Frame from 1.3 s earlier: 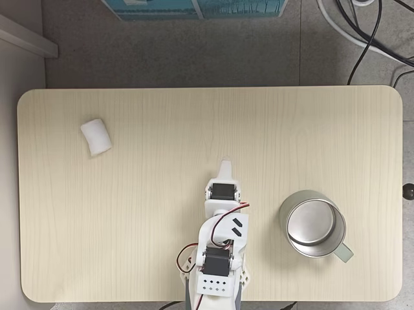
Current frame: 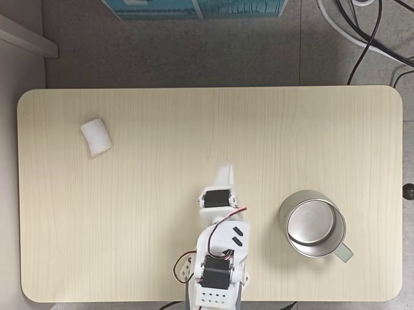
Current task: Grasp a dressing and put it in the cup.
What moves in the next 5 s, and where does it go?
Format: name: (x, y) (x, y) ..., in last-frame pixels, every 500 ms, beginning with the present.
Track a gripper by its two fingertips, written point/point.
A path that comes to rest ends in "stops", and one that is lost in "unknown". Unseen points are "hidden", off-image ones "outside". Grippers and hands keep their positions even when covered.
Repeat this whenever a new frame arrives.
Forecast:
white gauze dressing roll: (96, 137) hidden hidden hidden hidden hidden (87, 132) (120, 130) (215, 161) (309, 192) (315, 227)
white robot gripper: (224, 166)/(230, 165) (170, 153)/(187, 153) (115, 140)/(143, 141) (81, 135)/(114, 135) (79, 141)/(109, 136) (88, 139)/(106, 134) (78, 134)/(96, 129) (110, 130)/(128, 132) (213, 158)/(218, 164) (317, 185)/(309, 196) (323, 219)/(315, 233)

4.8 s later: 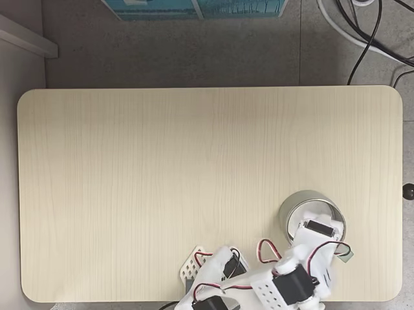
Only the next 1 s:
white gauze dressing roll: (313, 223) (319, 233) (305, 225)
white robot gripper: (320, 216)/(312, 229) (328, 223)/(319, 239) (336, 206)/(317, 238)

